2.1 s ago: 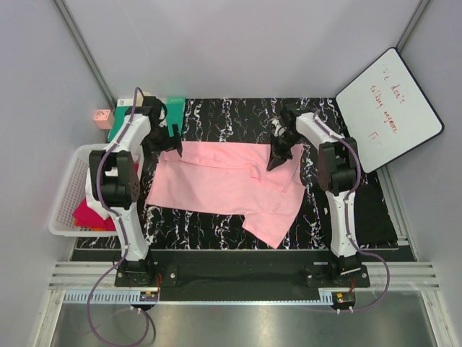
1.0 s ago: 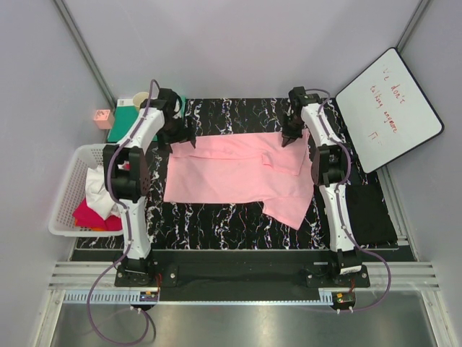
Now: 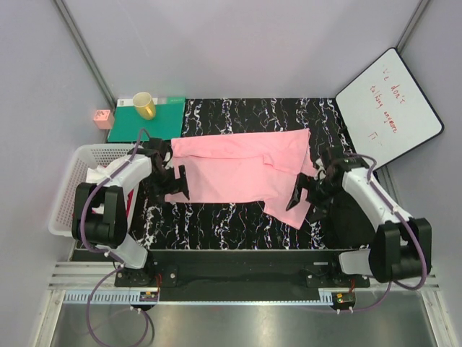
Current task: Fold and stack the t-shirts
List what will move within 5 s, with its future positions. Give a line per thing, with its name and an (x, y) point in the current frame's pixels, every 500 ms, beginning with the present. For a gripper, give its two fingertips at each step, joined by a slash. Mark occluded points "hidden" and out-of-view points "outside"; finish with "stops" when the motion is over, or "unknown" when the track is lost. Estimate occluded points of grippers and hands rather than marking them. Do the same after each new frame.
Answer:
pink t-shirt: (243, 172) (243, 172) (242, 172) (239, 168) (236, 160) (233, 158) (233, 157) (234, 155) (234, 155) (234, 154) (233, 148)
robot's left gripper: (166, 204)/(188, 197) (161, 205)/(183, 198) (162, 201)/(180, 196) (171, 192)/(171, 192) (170, 159)/(170, 159) (168, 164)/(168, 164) (158, 166)/(179, 159) (155, 155)/(178, 148) (156, 162)/(179, 156) (156, 166)/(179, 159) (155, 168)/(178, 162)
robot's right gripper: (287, 209)/(308, 220) (289, 221)/(304, 231) (294, 221)/(294, 221) (292, 201)/(292, 201) (287, 158)/(287, 158) (283, 148)/(283, 148) (284, 148)/(284, 148) (273, 122)/(290, 132) (275, 160)/(275, 160) (265, 159)/(265, 159) (260, 133)/(260, 133)

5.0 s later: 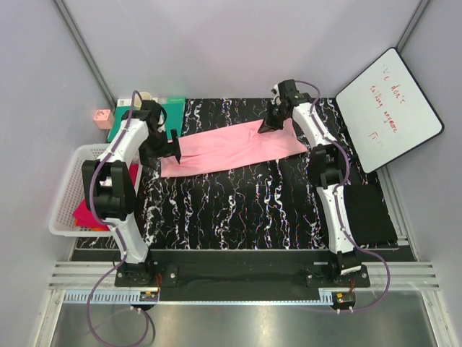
pink t-shirt: (233, 147) (233, 147) (233, 147) (233, 147) (231, 151) (243, 167) (245, 169) (245, 169) (245, 169) (246, 171) (253, 177)
robot's left gripper: (155, 168)/(178, 162) (157, 164)/(181, 160) (188, 147)/(188, 147) (173, 155)/(173, 155) (178, 175)/(178, 175) (232, 215)/(232, 215) (211, 184)/(211, 184) (211, 199)/(211, 199) (210, 191)/(210, 191) (204, 199)/(204, 199) (203, 197)/(204, 197)
robot's right gripper: (260, 132)/(260, 132) (260, 135)/(260, 135) (272, 144)/(272, 144) (273, 153)/(273, 153) (268, 142)/(268, 142) (262, 135)/(262, 135) (264, 146)/(264, 146) (261, 207)/(261, 207) (261, 230)/(261, 230) (250, 228)/(250, 228) (272, 233)/(272, 233)

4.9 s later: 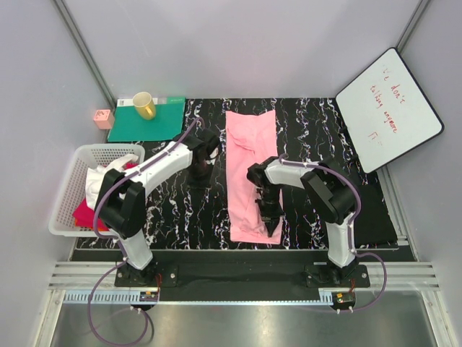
robot's left gripper: (203, 197)/(203, 197) (201, 211)/(224, 211) (204, 221)/(226, 219) (202, 221)/(224, 219) (202, 222)/(224, 220) (211, 238)/(229, 231) (229, 241)/(242, 236) (236, 238)/(237, 238) (237, 238)/(237, 238) (234, 236)/(234, 236) (231, 217)/(231, 217)
robot's right gripper: (270, 235)/(270, 235) (269, 207)/(274, 208) (281, 226)/(281, 226) (256, 219)/(256, 219) (259, 211)/(264, 212) (275, 244)/(286, 252) (268, 241)/(279, 251) (268, 236)/(280, 246) (268, 230)/(279, 239) (271, 234)/(271, 234) (274, 217)/(274, 217)

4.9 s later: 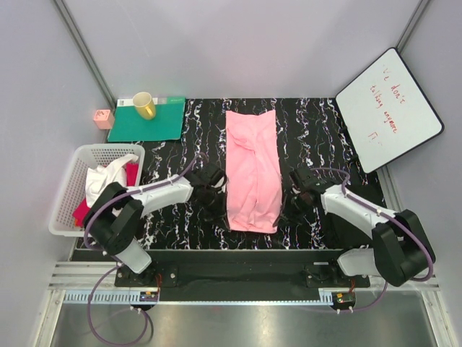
pink t-shirt: (253, 173) (252, 157) (252, 150) (253, 149) (253, 148) (252, 146) (250, 143) (250, 143) (250, 143) (249, 153) (244, 179)
robot's left gripper: (229, 227)/(229, 227) (234, 179)/(234, 179) (226, 159)/(232, 158) (206, 159)/(228, 155) (199, 174)/(222, 171) (196, 178)/(219, 175) (195, 179)/(217, 176) (209, 182)/(229, 176) (225, 174)/(232, 171) (230, 174)/(230, 174) (223, 214)/(223, 214)
robot's right gripper: (275, 226)/(275, 226) (271, 182)/(271, 182) (267, 153)/(267, 153) (260, 131)/(280, 136) (258, 169)/(258, 169) (247, 159)/(247, 159) (248, 129)/(248, 129) (279, 140)/(283, 144) (273, 162)/(285, 175) (273, 180)/(273, 180) (269, 212)/(269, 212)

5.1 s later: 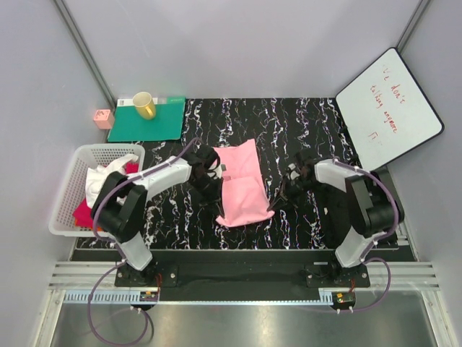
pink t-shirt: (242, 185) (234, 166) (224, 152) (212, 145) (205, 142) (201, 141) (201, 142) (201, 142) (201, 142) (203, 147) (228, 173)
robot's left gripper: (223, 215)/(223, 215) (220, 174)/(220, 174) (207, 154)/(208, 154) (191, 145)/(191, 145) (182, 142)/(182, 142) (172, 135)/(173, 133) (167, 144)/(184, 130) (173, 154)/(193, 143) (179, 147)/(198, 137) (179, 135)/(199, 125) (180, 151)/(200, 142)
robot's right gripper: (269, 210)/(269, 210) (256, 153)/(256, 153) (239, 124)/(239, 124) (232, 125)/(240, 138) (253, 142)/(262, 153) (255, 161)/(266, 172) (256, 165)/(267, 176) (240, 152)/(251, 163) (217, 138)/(228, 147) (218, 143)/(218, 143) (250, 174)/(250, 174)

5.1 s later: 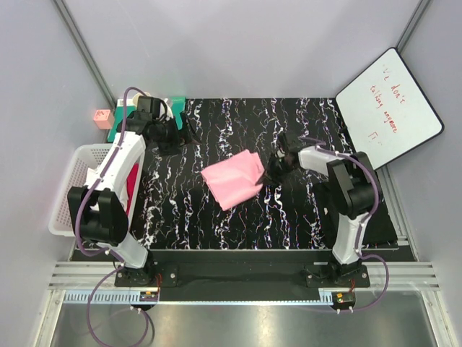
pink t-shirt: (234, 179) (240, 194) (240, 194) (241, 195) (243, 197) (243, 197) (243, 199) (244, 200) (244, 200) (248, 201) (248, 202)
robot's left gripper: (181, 151)/(201, 142) (185, 160)/(204, 152) (184, 162)/(203, 155) (184, 166)/(203, 158) (185, 173)/(205, 167) (186, 189)/(206, 184) (184, 192)/(204, 187) (183, 191)/(204, 186) (183, 192)/(204, 187) (183, 192)/(204, 188) (186, 198)/(208, 196)
robot's right gripper: (257, 185)/(257, 185) (263, 181)/(283, 191) (263, 190)/(271, 192) (267, 191)/(267, 191) (266, 187)/(288, 194) (252, 199)/(252, 199) (243, 197)/(243, 197) (249, 206)/(249, 206) (248, 206)/(248, 206) (264, 172)/(264, 172) (280, 201)/(303, 207)

